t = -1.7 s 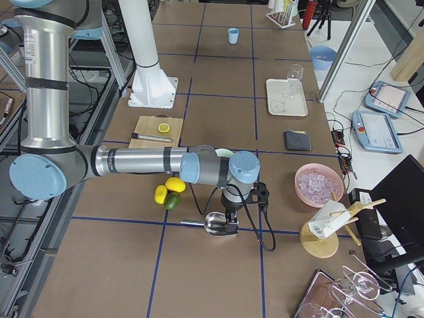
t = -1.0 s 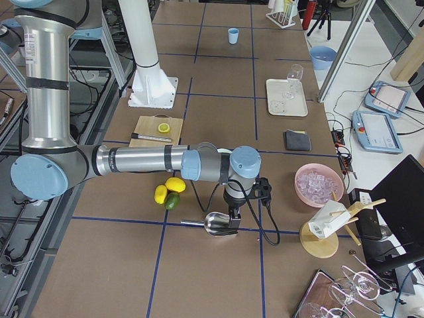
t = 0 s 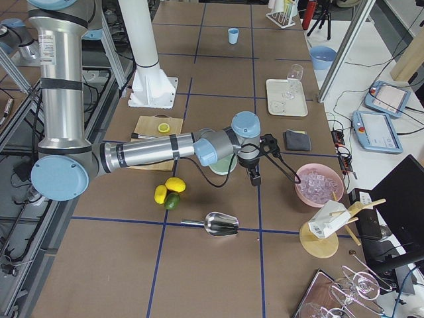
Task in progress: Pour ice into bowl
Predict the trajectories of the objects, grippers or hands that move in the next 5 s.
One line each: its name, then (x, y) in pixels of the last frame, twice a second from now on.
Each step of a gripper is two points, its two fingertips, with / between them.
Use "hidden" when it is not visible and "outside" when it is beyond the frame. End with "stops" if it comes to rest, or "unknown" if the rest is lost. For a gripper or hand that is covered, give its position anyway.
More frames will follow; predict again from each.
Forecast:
light green bowl: (223, 162) (223, 162) (223, 162) (227, 154) (233, 143) (237, 107) (237, 86) (233, 80) (229, 75) stops
robot's right gripper: (246, 166)/(254, 184) (234, 157)/(243, 173) (230, 161)/(238, 176) (232, 167)/(234, 171) (238, 153)/(239, 154) (243, 116)/(243, 117) (233, 88)/(234, 89) (230, 81)/(230, 81) (235, 76)/(236, 82) (250, 82)/(253, 94) (267, 111)/(276, 123)

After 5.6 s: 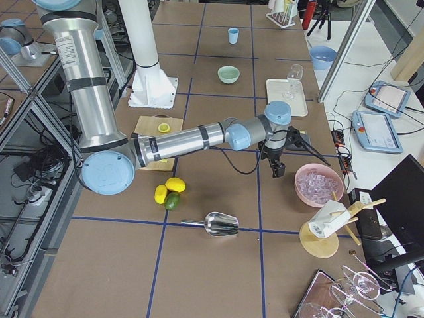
robot's left gripper: outside (254, 6)/(251, 12) (241, 15)/(240, 21) (232, 24)/(232, 30) (229, 27)/(229, 33) (230, 30)/(230, 37) (231, 34)/(231, 41) (234, 32)/(235, 38) (236, 36)/(237, 43) (238, 37)/(238, 42) (241, 34)/(240, 41)
robot's right gripper: (264, 159)/(275, 176) (258, 166)/(268, 184) (257, 168)/(267, 185) (256, 169)/(265, 187) (254, 171)/(264, 189) stops

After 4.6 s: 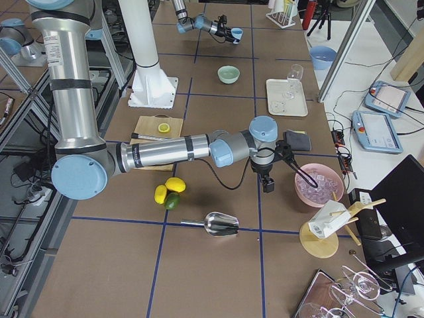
light blue cup: (237, 35) (238, 39) (240, 42) (241, 46) (239, 49) (237, 52) (237, 54) (237, 54) (237, 54) (236, 52) (235, 50)
clear ice cubes: hidden hidden hidden hidden hidden (235, 58) (234, 60) (233, 63) (232, 66) (230, 69) (229, 72)
robot's left gripper: (238, 37)/(239, 42) (241, 34)/(240, 41) (245, 38)/(242, 46) (247, 46)/(243, 56) (243, 51)/(240, 61) (243, 51)/(239, 59) (243, 51)/(239, 58) stops
robot's right gripper: (256, 172)/(266, 190) (256, 175)/(265, 194) (242, 192)/(249, 213) (238, 198)/(243, 219) stops

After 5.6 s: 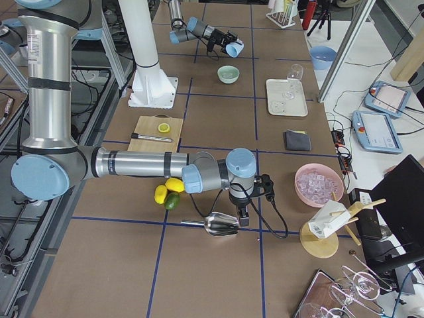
light blue cup: (235, 48) (235, 45) (235, 43) (235, 39) (235, 30) (235, 27) (235, 30) (236, 33) (235, 36) stops
robot's left gripper: (242, 47)/(238, 55) (239, 51)/(233, 60) (238, 51)/(233, 57) (239, 42)/(236, 48) (238, 32)/(237, 37) (238, 29)/(238, 33) (238, 33)/(238, 38) (239, 36)/(239, 40) (238, 35)/(238, 41) (238, 32)/(237, 38) (241, 23)/(240, 30)

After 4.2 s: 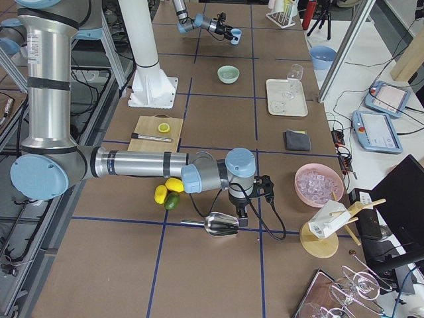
robot's left gripper: (238, 34)/(237, 40) (238, 29)/(237, 35) (245, 18)/(243, 26) (254, 4)/(250, 14) outside outside outside outside stops
robot's right gripper: (239, 200)/(242, 222) (239, 200)/(242, 222) (240, 198)/(244, 220) (245, 187)/(251, 209) (251, 167)/(260, 186) (258, 135)/(269, 150) (247, 97)/(256, 112) (231, 73)/(237, 87) (227, 66)/(230, 77) (232, 72)/(233, 81) (230, 78)/(230, 84)

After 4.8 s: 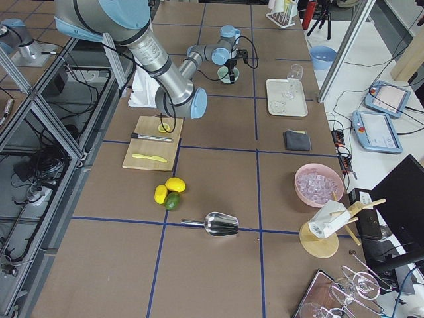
light green bowl: (229, 74) (232, 72) (236, 70) (238, 81) (240, 111) (236, 141) (225, 164) stops
robot's right gripper: (231, 76)/(232, 83) (228, 80)/(228, 82) (232, 75)/(232, 76) (244, 82)/(244, 82) (251, 113)/(251, 113) (238, 152)/(239, 153) (231, 175)/(231, 176) (233, 170)/(235, 176) (243, 169)/(248, 187) (248, 187)/(254, 208) (235, 201)/(237, 223)

